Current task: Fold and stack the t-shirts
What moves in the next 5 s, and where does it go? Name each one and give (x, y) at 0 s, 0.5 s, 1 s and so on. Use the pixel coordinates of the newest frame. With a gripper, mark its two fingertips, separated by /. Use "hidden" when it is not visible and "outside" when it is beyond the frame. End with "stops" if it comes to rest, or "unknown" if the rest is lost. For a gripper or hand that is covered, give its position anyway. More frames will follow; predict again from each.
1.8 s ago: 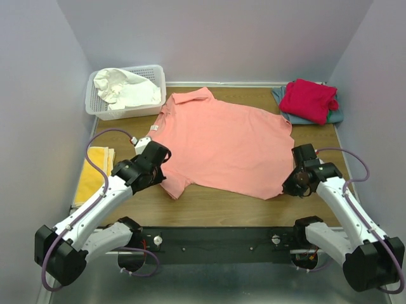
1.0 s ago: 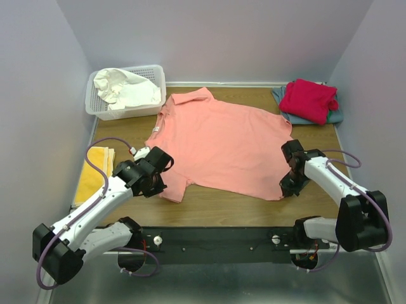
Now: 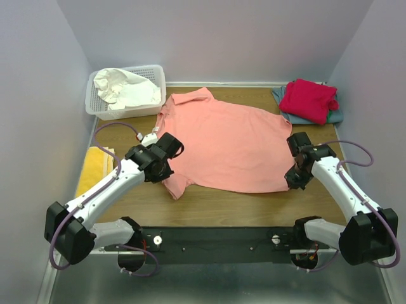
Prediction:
salmon pink t-shirt: (221, 144) (221, 141) (221, 137) (221, 135) (221, 134) (221, 134) (221, 134) (221, 134) (221, 135) (221, 140) (223, 148)
robot's left gripper: (164, 177)/(164, 177) (159, 150)/(159, 150) (160, 130)/(160, 130) (161, 123)/(161, 123) (163, 122)/(163, 122) (163, 103)/(171, 101) (152, 136)/(160, 135) (149, 143)/(156, 141) (150, 153)/(157, 151) (147, 166)/(154, 164) (150, 180)/(157, 177)
robot's right gripper: (292, 187)/(292, 187) (292, 173)/(292, 173) (294, 169)/(294, 169) (294, 162)/(294, 162) (291, 155)/(294, 157) (292, 128)/(304, 140) (274, 139)/(287, 148) (254, 158)/(268, 163) (254, 165)/(268, 170) (256, 169)/(269, 174) (258, 179)/(273, 184)

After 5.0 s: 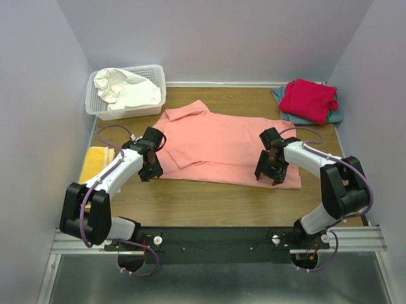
robot's left gripper: (150, 180)/(157, 177) (162, 163)/(168, 161) (178, 162)/(182, 161) (180, 165)/(184, 164) (182, 166)/(182, 166) (182, 167)/(183, 167) (178, 169)/(185, 168) (183, 166)/(183, 166) (185, 158)/(185, 158) (197, 137)/(197, 137) (191, 129)/(196, 130)
robot's right gripper: (258, 179)/(273, 184) (262, 163)/(276, 168) (261, 156)/(276, 161) (262, 155)/(276, 161) (262, 155)/(276, 161) (263, 157)/(277, 163) stops

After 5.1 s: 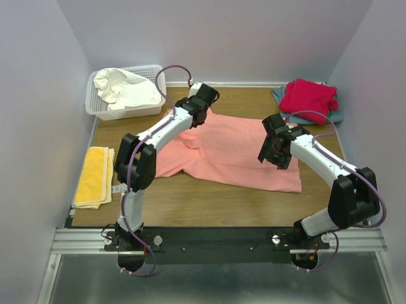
salmon pink t-shirt: (225, 149) (224, 149) (223, 150) (223, 150) (223, 152) (223, 153) (222, 155) (221, 159) (219, 162) stops
robot's left gripper: (187, 121)/(193, 121) (165, 171)/(170, 171) (151, 176)/(157, 176) (146, 185)/(152, 184) (149, 170)/(155, 169) (153, 168)/(159, 167) (153, 173)/(159, 172) (150, 193)/(155, 191) (155, 176)/(159, 175) (156, 154)/(163, 153) (155, 152)/(155, 152)
robot's right gripper: (263, 162)/(277, 167) (263, 172)/(278, 178) (262, 176)/(277, 181) (262, 177)/(276, 181) (263, 180)/(277, 185) (267, 167)/(282, 173) (265, 160)/(281, 165) (263, 161)/(279, 165) (261, 160)/(277, 164) stops

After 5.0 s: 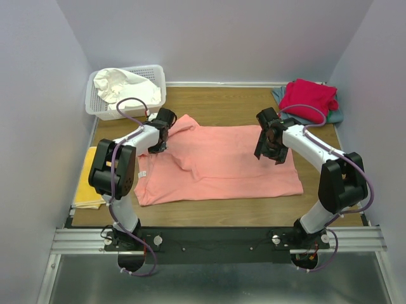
robot's left gripper: (155, 152)/(155, 152) (155, 150)/(155, 150) (156, 148)/(161, 148) (159, 154)/(162, 154) (158, 154)/(158, 154) (155, 146)/(155, 146) (147, 147)/(152, 146) (148, 130)/(155, 128) (147, 130)/(152, 128) (149, 127)/(154, 126) (160, 126)/(165, 125)
robot's right gripper: (260, 158)/(275, 163) (260, 159)/(275, 164) (260, 159)/(275, 164) (260, 159)/(275, 164) (260, 160)/(275, 164) (260, 160)/(275, 165) (259, 161)/(274, 166) (254, 162)/(269, 166) (253, 169)/(268, 173) (260, 175)/(275, 181) (266, 178)/(281, 184)

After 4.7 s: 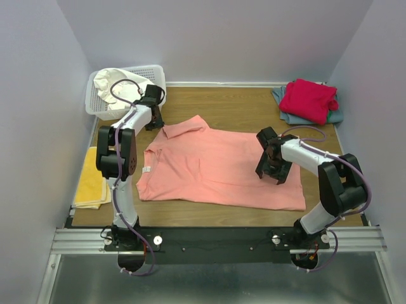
robot's left gripper: (152, 129)/(157, 128) (162, 126)/(167, 125) (166, 125)/(170, 124) (166, 128)/(169, 127) (168, 130)/(168, 130) (170, 110)/(170, 110) (169, 103)/(169, 103) (169, 108)/(169, 108) (169, 109)/(169, 109) (168, 109)/(168, 109) (167, 105)/(167, 105)
robot's right gripper: (263, 178)/(278, 184) (266, 177)/(282, 183) (267, 176)/(282, 181) (267, 175)/(282, 180) (267, 175)/(282, 179) (267, 172)/(283, 176) (274, 149)/(290, 156) (297, 141)/(311, 149) (297, 134)/(310, 142) (299, 137)/(300, 138) (301, 135)/(301, 135)

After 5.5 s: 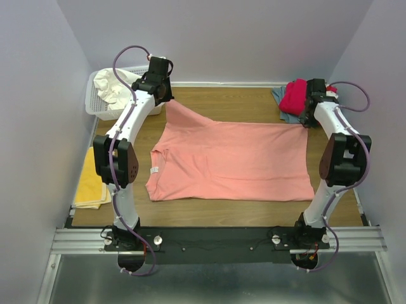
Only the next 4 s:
salmon pink t-shirt: (228, 158) (228, 160) (227, 171) stops
robot's left gripper: (166, 98)/(166, 98) (163, 106)/(163, 106) (158, 133)/(158, 133) (156, 147)/(156, 147) (155, 156)/(155, 156) (153, 161)/(153, 161) (151, 163)/(155, 162) (177, 142)/(181, 141) (189, 147)/(191, 147)
robot's right gripper: (306, 127)/(306, 127) (309, 135)/(309, 135) (307, 159)/(307, 159) (305, 175)/(306, 176) (306, 172)/(316, 181) (307, 157)/(317, 166) (304, 154)/(315, 163) (301, 153)/(312, 161) (301, 153)/(311, 161)

